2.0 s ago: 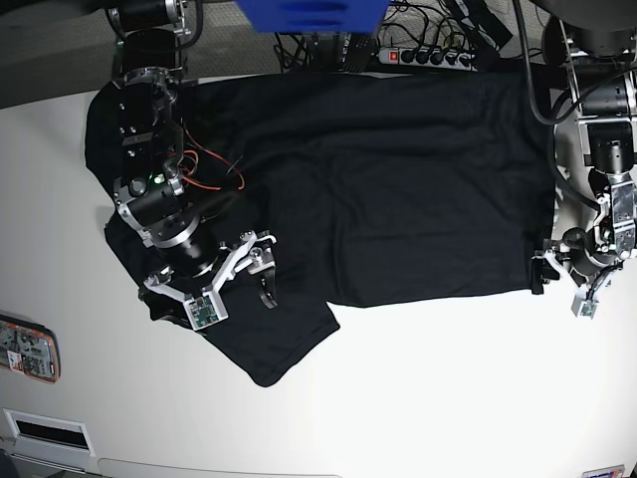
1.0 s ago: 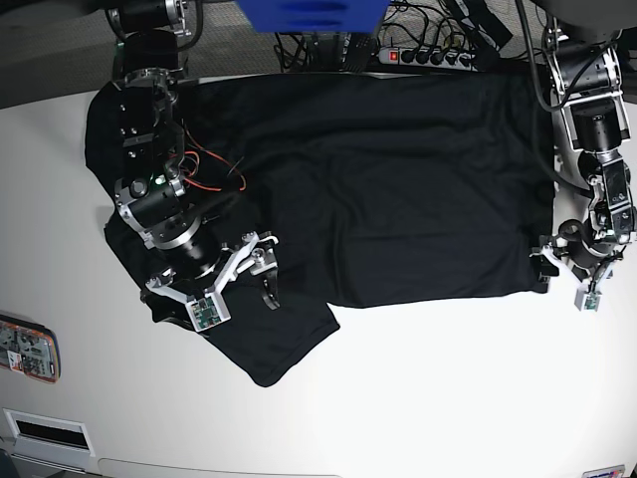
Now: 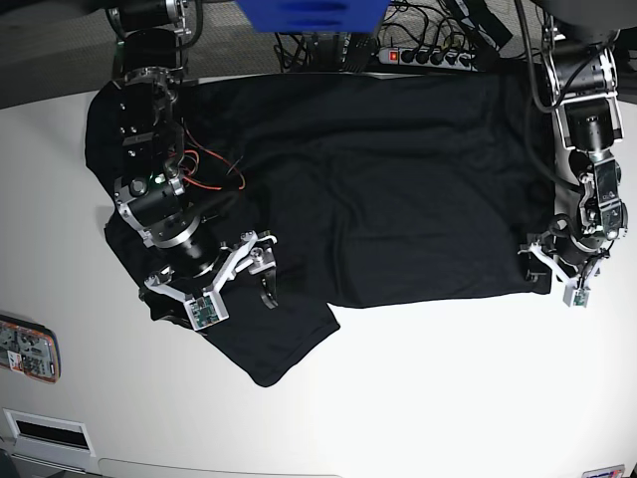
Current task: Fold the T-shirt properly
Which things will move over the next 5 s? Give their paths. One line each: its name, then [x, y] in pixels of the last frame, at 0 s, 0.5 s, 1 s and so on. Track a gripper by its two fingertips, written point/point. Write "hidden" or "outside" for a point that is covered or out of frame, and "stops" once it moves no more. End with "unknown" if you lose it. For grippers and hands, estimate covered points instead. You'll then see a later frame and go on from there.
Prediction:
black T-shirt: [316, 199] [316, 199] [316, 199] [316, 199] [316, 199] [316, 199] [317, 199] [317, 199] [318, 199] [319, 205] [324, 229]
robot's left gripper: [556, 283]/[527, 281] [536, 283]/[509, 281] [515, 282]/[514, 282] [515, 284]/[514, 283] [513, 280]/[511, 280] [512, 278]/[511, 278] [512, 278]/[511, 278] [512, 278]/[511, 278] [523, 281]/[522, 281] [533, 298]/[532, 298] [543, 336]/[542, 336]
robot's right gripper: [252, 292]/[194, 311] [253, 292]/[194, 311] [253, 292]/[194, 311] [237, 380]/[179, 394] [237, 379]/[189, 384] [233, 322]/[190, 326] [249, 323]/[212, 331] [239, 317]/[238, 317] [239, 317]/[237, 318] [232, 339]/[230, 339] [229, 371]/[227, 371]

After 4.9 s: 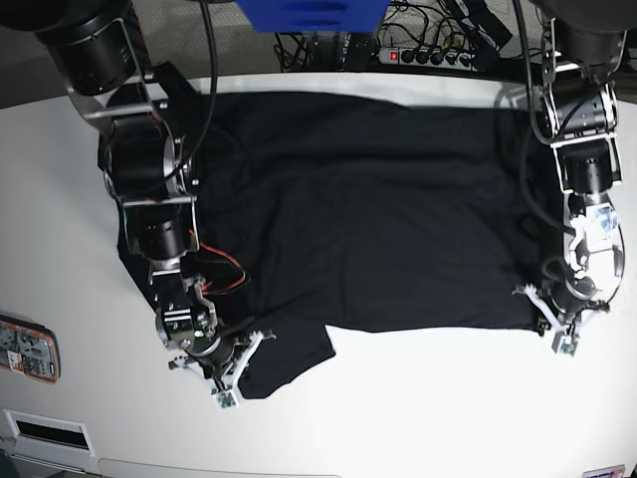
black T-shirt: [322, 223] [330, 251] [342, 273] [327, 264] [326, 258] [325, 252] [322, 245] [320, 241] stops
robot's left gripper: [541, 330]/[540, 329] [548, 350]/[546, 350] [573, 358]/[571, 358] [541, 328]/[540, 328] [577, 306]/[576, 305] [569, 283]/[567, 283] [563, 249]/[561, 249] [562, 236]/[561, 235] [563, 236]/[558, 234] [568, 223]/[548, 217] [580, 246]/[561, 243]
robot's right gripper: [230, 354]/[229, 355] [227, 396]/[225, 396] [227, 407]/[225, 407] [222, 404]/[221, 404] [211, 352]/[209, 353] [208, 332]/[206, 333] [186, 326]/[184, 327] [193, 286]/[191, 287] [200, 266]/[181, 269] [201, 301]/[161, 306] [203, 258]/[162, 265]

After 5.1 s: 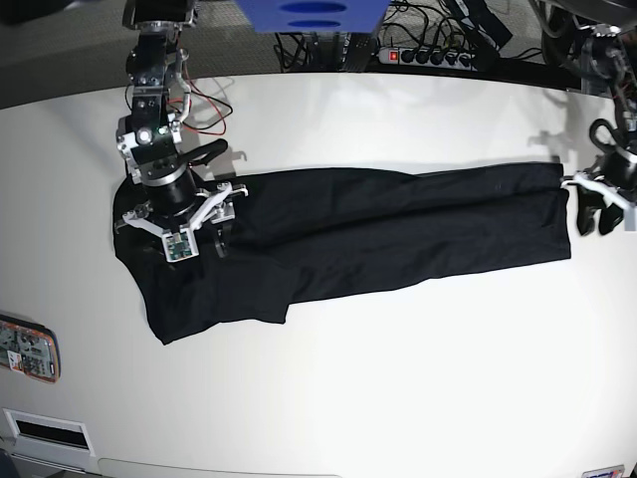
black T-shirt: [320, 239] [320, 239] [320, 239] [320, 239] [328, 237] [346, 234] [365, 230] [377, 227] [360, 231] [354, 231] [347, 231]
robot's left gripper: [600, 243]/[582, 243] [600, 226]/[569, 223] [598, 221]/[573, 228] [575, 221]/[552, 230] [542, 225]/[520, 232] [534, 227]/[520, 232] [559, 223]/[558, 223] [597, 246]/[595, 246] [513, 261]/[512, 261] [476, 260]/[474, 260] [451, 264]/[440, 261]
robot's right gripper: [204, 245]/[164, 252] [252, 233]/[211, 247] [255, 233]/[214, 247] [254, 233]/[213, 247] [255, 233]/[214, 247] [255, 227]/[214, 242] [256, 219]/[215, 233] stops

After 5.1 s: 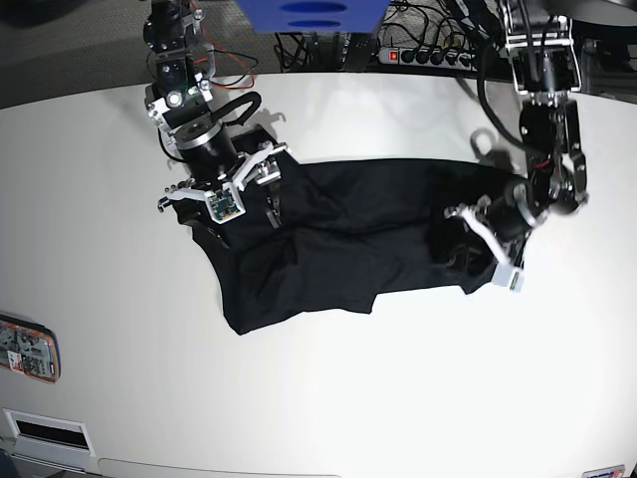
robot's left gripper: [445, 275]/[437, 272] [424, 257]/[417, 253] [444, 265]/[410, 247] [409, 292]/[376, 271] [413, 291]/[374, 262] [528, 254]/[484, 235] [569, 217]/[522, 200] stops
robot's right gripper: [257, 219]/[216, 233] [257, 219]/[216, 233] [256, 219]/[215, 233] [255, 218]/[215, 233] [246, 231]/[205, 244] [192, 290]/[153, 287] [205, 241]/[174, 233] [247, 234]/[220, 225] [222, 238]/[195, 227] [226, 234]/[197, 225] [270, 231]/[240, 226]

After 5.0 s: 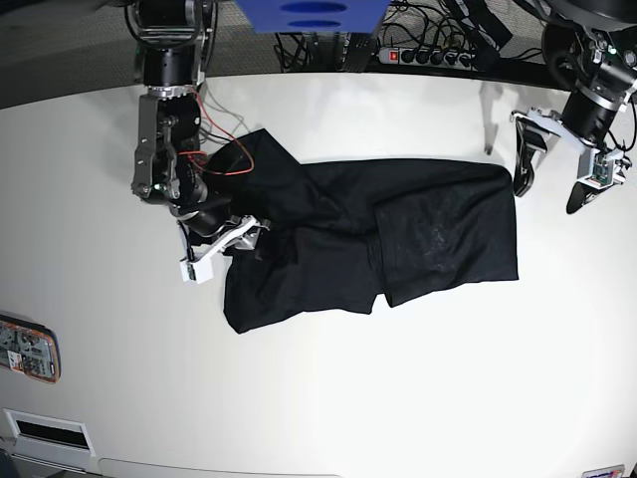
black T-shirt: [350, 230] [353, 230] [356, 229] [332, 232] [296, 243] [288, 254] [322, 239] [334, 234] [339, 236] stops
robot's left gripper: [569, 216]/[522, 199] [569, 216]/[522, 200] [568, 215]/[521, 199] [567, 215]/[521, 199] [561, 216]/[515, 199] [560, 215]/[513, 199] [556, 215]/[510, 199] [551, 215]/[504, 198] [535, 214]/[489, 194] stops
robot's right gripper: [270, 231]/[240, 226] [285, 231]/[258, 225] [272, 218]/[269, 218] [238, 235]/[235, 235] [185, 255]/[183, 255] [232, 279]/[229, 279] [324, 254]/[321, 256] [338, 224]/[328, 231] [360, 249]/[355, 253] [392, 222]/[378, 240] [408, 261]/[382, 280]

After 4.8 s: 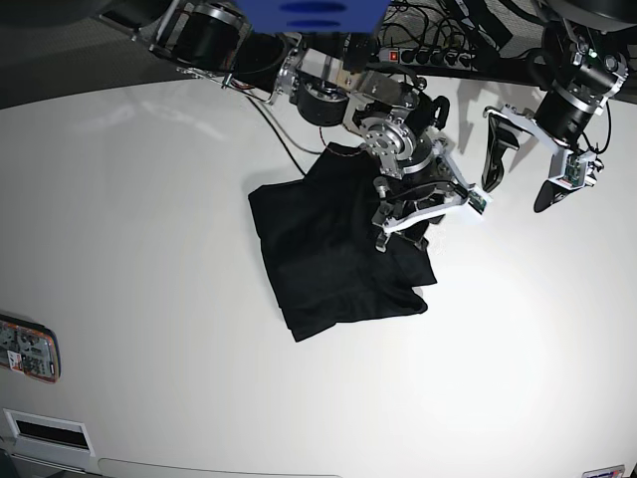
robot's left gripper: [535, 213]/[489, 194] [536, 214]/[490, 194] [535, 214]/[490, 195] [529, 213]/[484, 193] [529, 213]/[484, 193] [529, 211]/[484, 191] [477, 195]/[439, 175] [454, 191]/[453, 191] [401, 175]/[401, 174] [361, 179]/[361, 178] [387, 185]/[386, 185]
robot's right gripper: [409, 226]/[391, 248] [382, 272]/[354, 289] [342, 233]/[320, 249] [378, 214]/[356, 233] [329, 278]/[304, 292] [375, 203]/[354, 221] [366, 261]/[337, 276] [353, 271]/[341, 277] [324, 320]/[323, 321] [321, 310]/[321, 310] [303, 291]/[303, 291]

